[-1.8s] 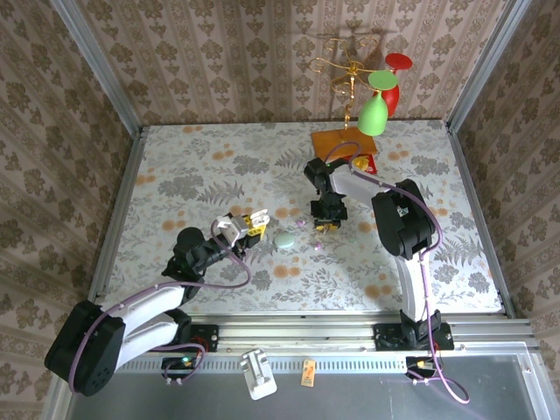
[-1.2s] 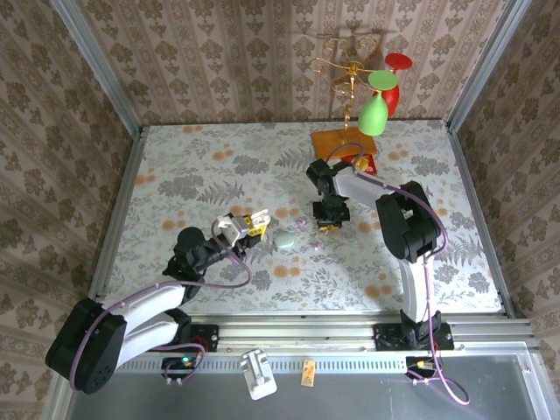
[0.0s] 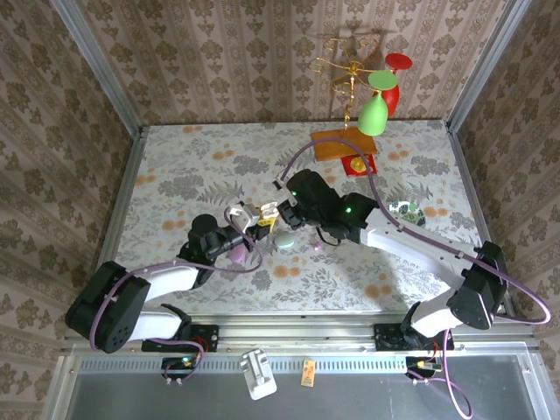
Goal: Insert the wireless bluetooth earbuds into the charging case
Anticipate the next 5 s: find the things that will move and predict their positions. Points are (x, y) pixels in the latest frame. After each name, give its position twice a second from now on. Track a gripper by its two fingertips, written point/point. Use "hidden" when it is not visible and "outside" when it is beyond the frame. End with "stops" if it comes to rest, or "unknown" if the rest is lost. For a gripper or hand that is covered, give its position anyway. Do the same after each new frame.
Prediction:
white charging case: (270, 211) (268, 211) (267, 210) hidden hidden hidden (268, 207) (271, 211) (269, 213) (264, 211) (239, 192)
robot's left gripper: (271, 213)/(274, 217) (272, 214)/(275, 218) (272, 212)/(275, 216) (272, 213)/(275, 217) (271, 213)/(274, 217) (271, 212)/(274, 216) (271, 210)/(274, 214) (273, 213)/(275, 218) (271, 217)/(274, 221) (265, 210)/(268, 214) (238, 198)/(242, 198)
robot's right gripper: (283, 206)/(290, 202) (270, 206)/(276, 201) (268, 204)/(273, 200) (266, 206)/(271, 201) (264, 207)/(270, 202) (264, 208)/(271, 202) (271, 204)/(287, 193) (270, 190)/(297, 182) (269, 203)/(295, 197) (274, 210)/(298, 201) (278, 214)/(300, 201)

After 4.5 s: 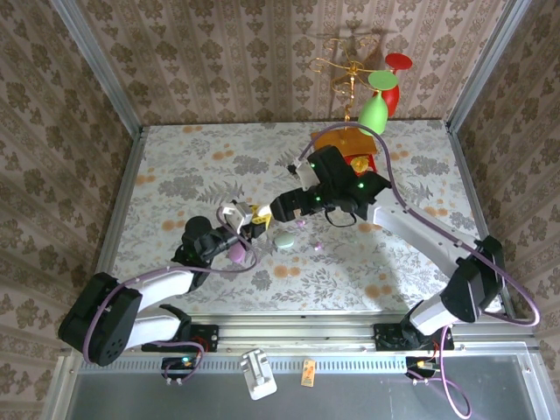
white charging case: (264, 211) (239, 192) hidden hidden hidden hidden (222, 194) stops
robot's left gripper: (265, 210)/(269, 214) (238, 198)/(242, 198) (228, 198)/(231, 197) (224, 198)/(228, 197) (216, 201)/(228, 196) (207, 199)/(231, 193) (211, 201)/(239, 201) (209, 206)/(238, 207) (209, 206)/(238, 207) (210, 205)/(238, 206) (217, 206)/(244, 211)
robot's right gripper: (274, 210)/(298, 201) (278, 214)/(300, 201) (274, 211)/(295, 197) (274, 210)/(296, 195) (275, 199)/(297, 181) (287, 228)/(295, 198) (294, 257)/(292, 230) (288, 250)/(285, 228) (290, 249)/(288, 232) (292, 247)/(290, 235) (294, 248)/(292, 236)

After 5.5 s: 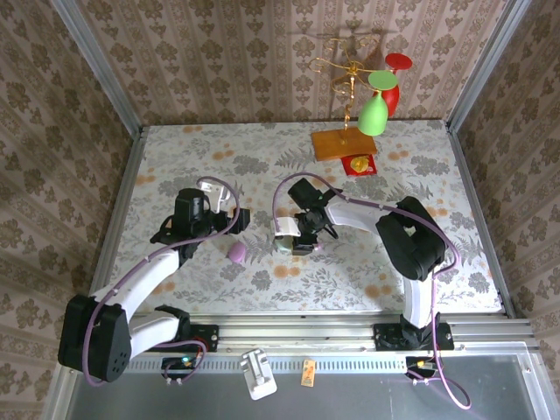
mint green charging case: (284, 242) (284, 242) (285, 241) (288, 232) (288, 227) stops
robot's left gripper: (219, 205)/(246, 211) (218, 205)/(245, 211) (227, 208)/(253, 220) (264, 208)/(280, 234) (284, 213)/(291, 241) (289, 216)/(293, 237) stops
robot's right gripper: (293, 251)/(291, 235) (290, 248)/(288, 237) (294, 245)/(293, 234) (299, 235)/(299, 224) (294, 233)/(293, 221) stops

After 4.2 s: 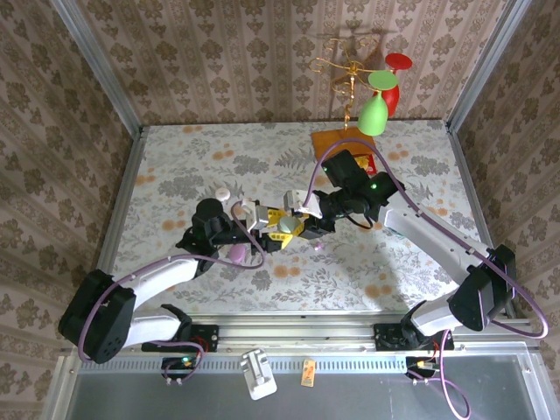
mint green charging case: (289, 225) (289, 225) (290, 225) (291, 225) (291, 225) (292, 225) (292, 224) (292, 223) (288, 216) (283, 203) (278, 195)
robot's left gripper: (290, 220)/(292, 236) (290, 220)/(292, 237) (290, 220)/(292, 238) (290, 221)/(293, 239) (290, 223)/(292, 235) (291, 224)/(292, 235) (291, 223)/(292, 234) (290, 220)/(291, 231) (290, 224)/(291, 235) (285, 207)/(287, 217) (278, 197)/(281, 206)
robot's right gripper: (295, 231)/(294, 220) (296, 231)/(295, 220) (296, 231)/(295, 220) (296, 231)/(296, 220) (297, 232)/(296, 221) (296, 237)/(296, 209) (300, 232)/(302, 202) (301, 225)/(306, 195) (301, 213)/(309, 181) (301, 214)/(309, 179) (330, 184)/(359, 170)

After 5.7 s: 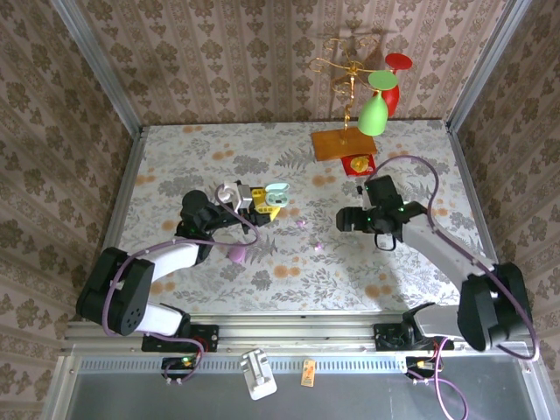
robot's right gripper: (342, 220)/(367, 221) (337, 228)/(360, 229) (336, 240)/(357, 243) (334, 239)/(353, 241) (339, 232)/(353, 235) (339, 237)/(352, 239) (338, 239)/(348, 241) (339, 239)/(345, 240) (337, 239)/(347, 241) (334, 235)/(345, 237) (334, 239)/(342, 241)

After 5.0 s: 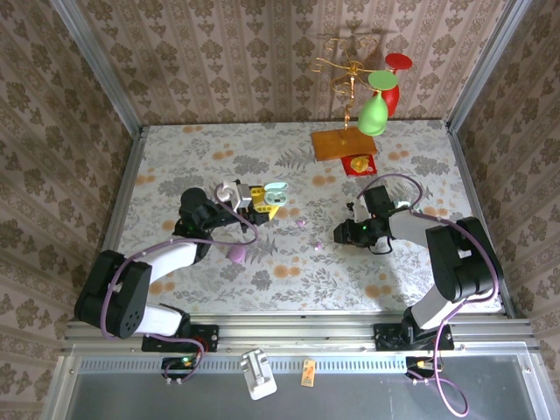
robot's right gripper: (334, 239)/(342, 241) (335, 242)/(339, 243) (338, 237)/(343, 237) (349, 227)/(354, 228) (346, 222)/(351, 222) (338, 216)/(342, 216) (309, 200)/(313, 199) (288, 195)/(291, 193) (284, 196)/(288, 193) (284, 197)/(288, 194) (283, 195)/(295, 186)

